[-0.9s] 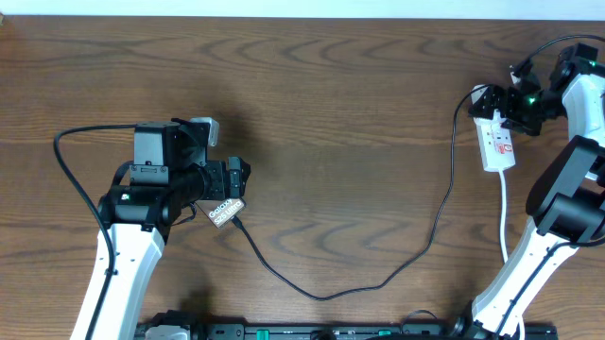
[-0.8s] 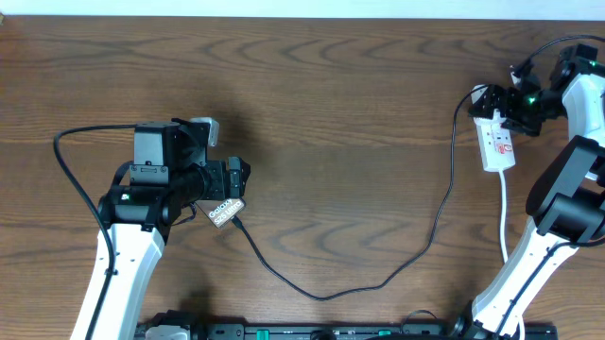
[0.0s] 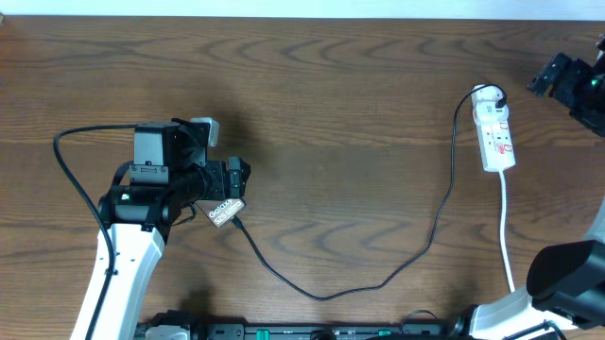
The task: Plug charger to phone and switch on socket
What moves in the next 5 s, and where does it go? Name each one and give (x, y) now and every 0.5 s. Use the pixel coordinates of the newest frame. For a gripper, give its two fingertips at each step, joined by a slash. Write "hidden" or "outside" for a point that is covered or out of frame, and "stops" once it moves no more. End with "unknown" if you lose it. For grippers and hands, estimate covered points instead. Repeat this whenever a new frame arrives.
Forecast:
robot's left gripper: (209, 167)/(249, 169) (209, 167)/(249, 169) (207, 167)/(248, 168) (195, 163)/(239, 176) (194, 186)/(239, 201) stops
robot's right gripper: (533, 84)/(578, 113) (534, 85)/(579, 115) (534, 85)/(579, 115) (535, 85)/(579, 116) (535, 85)/(579, 116) (535, 85)/(579, 116) (535, 85)/(579, 116) (535, 85)/(579, 116) (535, 85)/(579, 116) (535, 80)/(582, 110) (521, 58)/(580, 78)

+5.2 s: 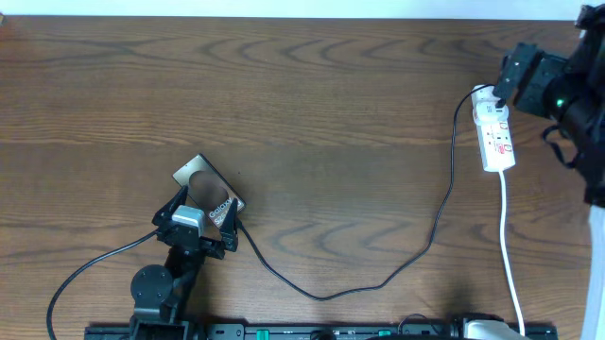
robot's right gripper: (504, 57)/(569, 75) (461, 105)/(516, 114) (430, 179)/(482, 177) (428, 194)/(481, 192) (429, 194)/(481, 191) (440, 192)/(493, 193) stops

